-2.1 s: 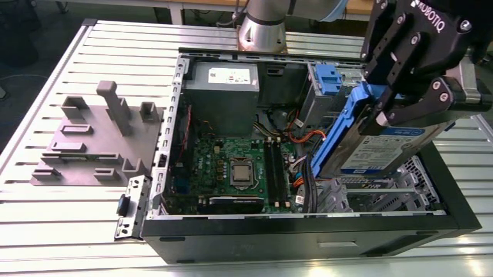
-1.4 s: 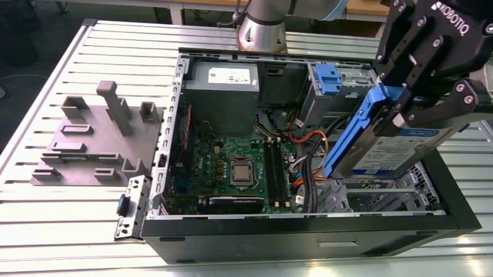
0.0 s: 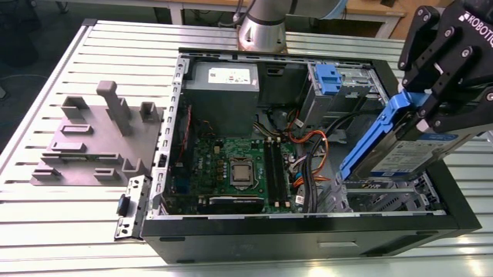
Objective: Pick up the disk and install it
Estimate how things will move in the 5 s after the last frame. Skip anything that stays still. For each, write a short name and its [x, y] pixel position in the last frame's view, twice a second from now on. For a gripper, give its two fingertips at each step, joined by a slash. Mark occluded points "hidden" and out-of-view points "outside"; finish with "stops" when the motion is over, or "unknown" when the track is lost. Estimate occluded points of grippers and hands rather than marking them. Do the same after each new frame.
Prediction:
hard drive in blue caddy: [415, 142] [417, 145] [418, 147] [418, 150] [417, 150] [416, 150] [416, 150] [414, 151] [413, 153] stops
gripper: [394, 115]/[404, 135] [396, 118]/[405, 137] [396, 120]/[405, 140] [396, 123]/[405, 142] [396, 124]/[405, 143] [395, 123]/[404, 142] [395, 124]/[403, 143] [394, 125]/[402, 144] [392, 127]/[400, 146] [390, 129]/[398, 148] [388, 132]/[396, 150]

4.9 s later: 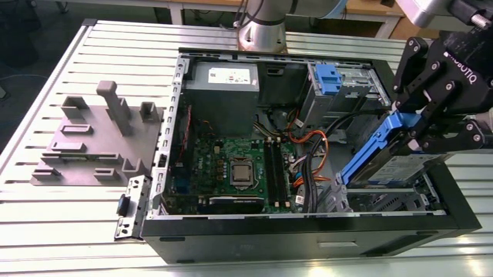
hard drive in blue caddy: [411, 155] [409, 156] [409, 157] [404, 161] [397, 167] [389, 174] [381, 180] [374, 187] [366, 194] stops
gripper: [388, 131]/[397, 150] [387, 133]/[395, 152] [387, 133]/[395, 152] [387, 133]/[395, 152] [386, 130]/[396, 154] [385, 132]/[395, 156] [382, 136]/[391, 160] [378, 141]/[387, 164] [375, 145]/[384, 168] [372, 149]/[380, 171] [370, 157]/[375, 170]

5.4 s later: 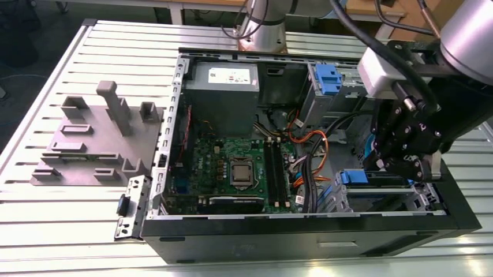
gripper: [369, 166]/[370, 167] [367, 170]/[367, 170] [367, 171]/[367, 171] [367, 172]/[367, 173] [367, 172]/[367, 173] [371, 173]/[371, 173] [381, 173]/[381, 173] [391, 173]/[392, 173] [395, 173]/[396, 173] [398, 170]/[399, 171] [400, 169]/[400, 170]

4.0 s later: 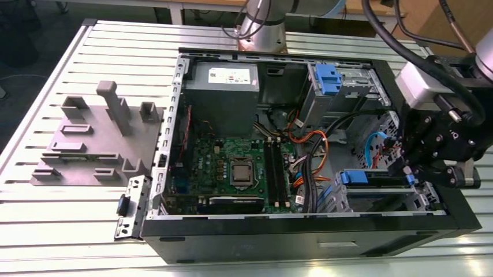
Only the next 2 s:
gripper: [395, 173]/[396, 173] [398, 170]/[399, 171] [400, 169]/[400, 170] [405, 168]/[405, 169] [410, 167]/[410, 167]

